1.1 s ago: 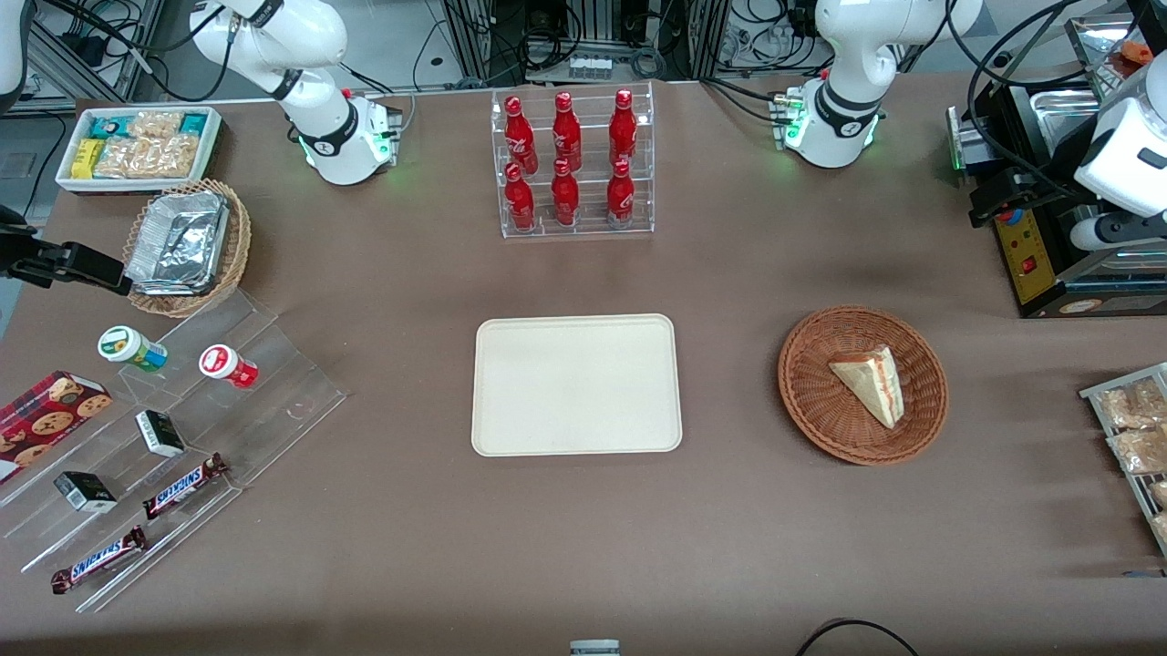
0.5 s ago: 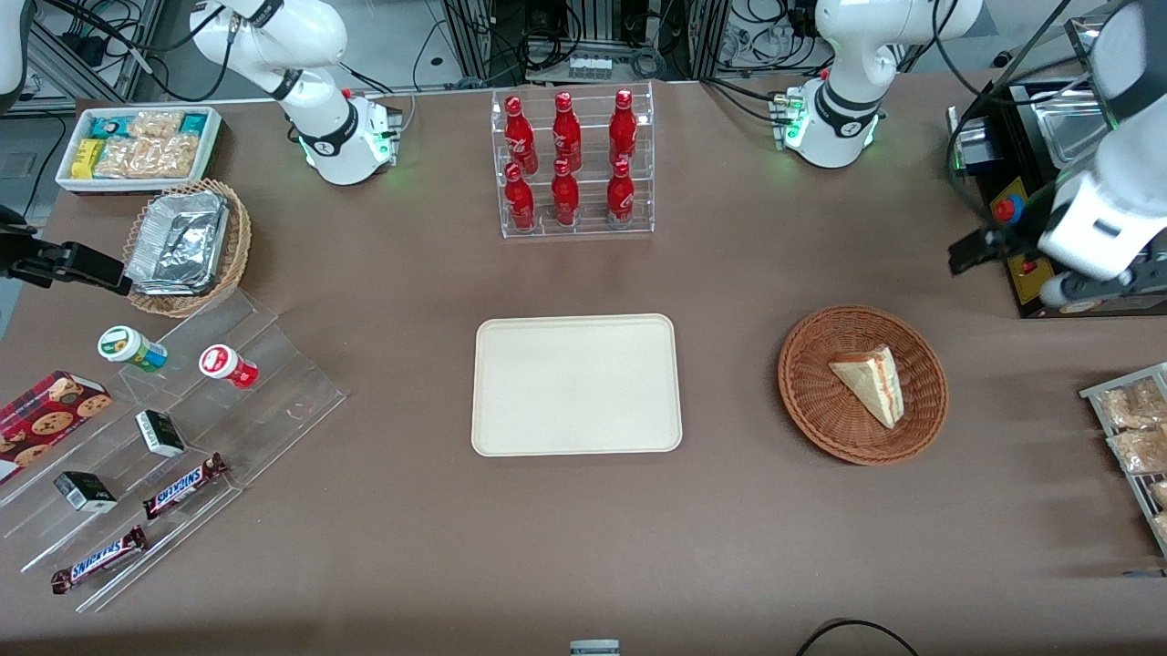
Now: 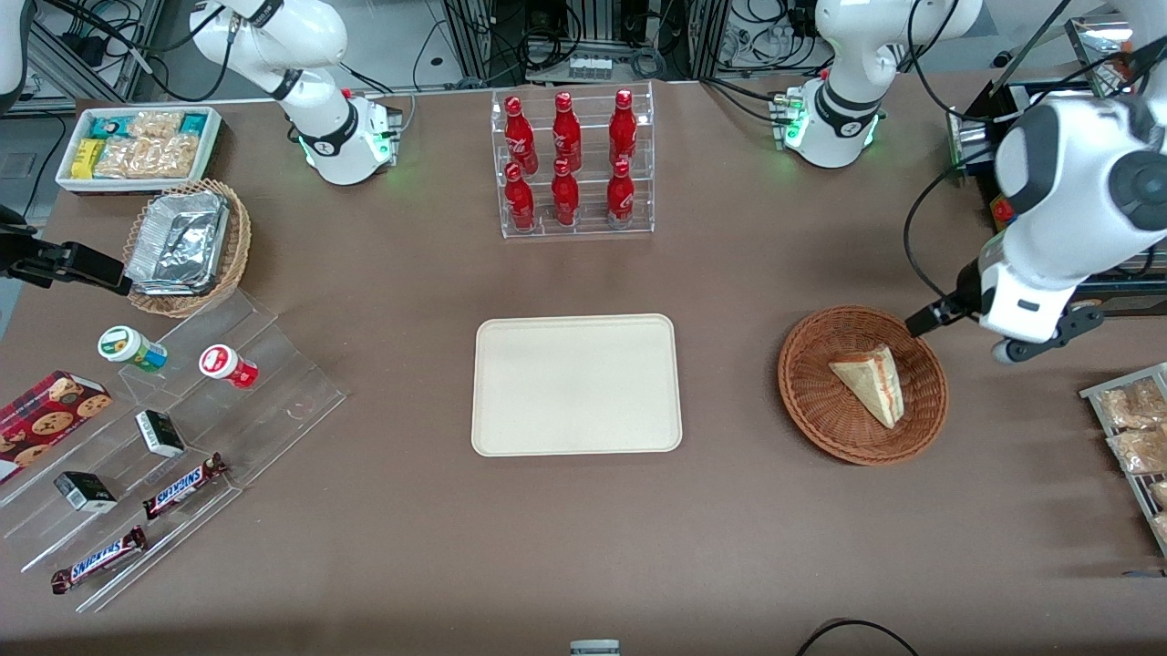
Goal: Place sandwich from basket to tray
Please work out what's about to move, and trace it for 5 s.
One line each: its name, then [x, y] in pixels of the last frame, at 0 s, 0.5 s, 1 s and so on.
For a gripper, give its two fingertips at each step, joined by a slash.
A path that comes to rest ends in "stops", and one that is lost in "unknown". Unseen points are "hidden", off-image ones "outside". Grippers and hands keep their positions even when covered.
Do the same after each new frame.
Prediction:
triangular sandwich: [873, 383] [873, 383] [873, 383] [873, 383] [865, 382] [819, 379] [709, 377] [630, 379] [608, 382] stops
gripper: [914, 330]/[965, 306] [886, 368]/[927, 338] [866, 382]/[904, 351] [859, 374]/[886, 352] [869, 366]/[879, 358] [822, 358]/[830, 353] [700, 343]/[710, 341] [623, 354]/[632, 353] [608, 360]/[617, 359] [606, 362]/[624, 361] [585, 369]/[634, 363]

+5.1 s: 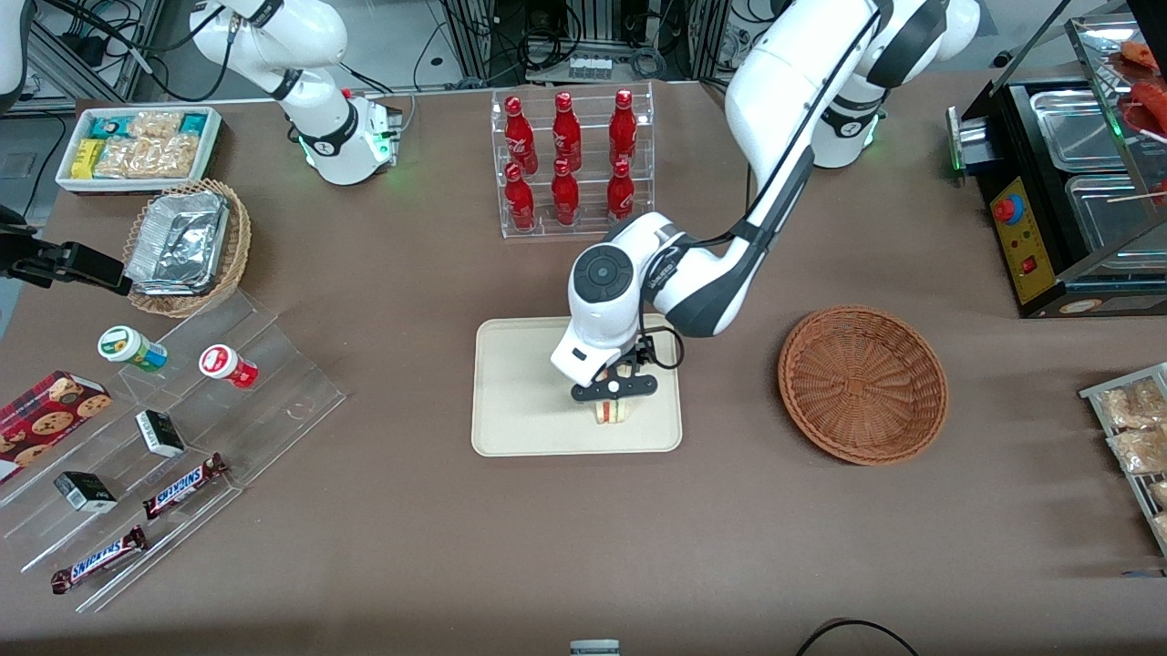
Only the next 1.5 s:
gripper: [584, 374]/[634, 367] [642, 405]/[696, 389] [755, 421]/[810, 398] [864, 375]/[926, 357]

